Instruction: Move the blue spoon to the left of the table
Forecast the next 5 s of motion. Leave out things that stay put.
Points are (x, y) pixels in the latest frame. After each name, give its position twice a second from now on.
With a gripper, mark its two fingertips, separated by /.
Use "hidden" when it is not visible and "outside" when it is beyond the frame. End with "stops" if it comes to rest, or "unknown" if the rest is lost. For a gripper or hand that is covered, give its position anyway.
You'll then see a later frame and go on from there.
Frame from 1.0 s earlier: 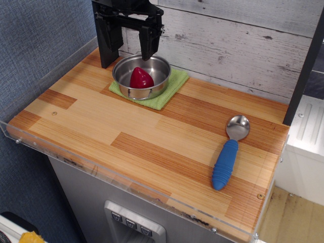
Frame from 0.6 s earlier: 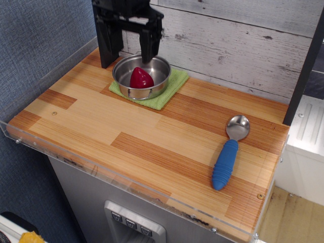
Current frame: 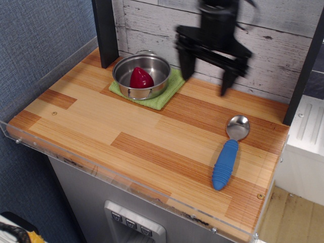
blue-handled spoon: (229, 151) (229, 151) (229, 151) (234, 152) (250, 151) (218, 81) (150, 51) (79, 74) (53, 97) (63, 103) (73, 99)
black robot gripper: (186, 79)/(223, 95) (197, 116)/(235, 134) (209, 154)/(248, 173) (216, 164)/(250, 181) (231, 160)/(252, 172) (199, 89)/(216, 101) (132, 58)/(147, 67) (63, 81)/(78, 89) (37, 104)/(52, 112) (48, 110)/(63, 118) (58, 107)/(73, 115)

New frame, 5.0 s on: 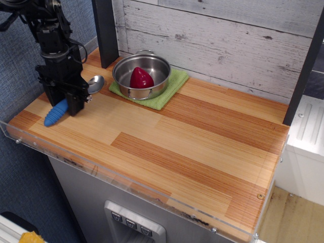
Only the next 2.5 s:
black robot gripper: (58, 107)/(73, 115) (78, 93)/(108, 104) (111, 69)/(148, 82) (149, 80)/(184, 97) (153, 85)/(187, 101) (153, 85)/(187, 101)

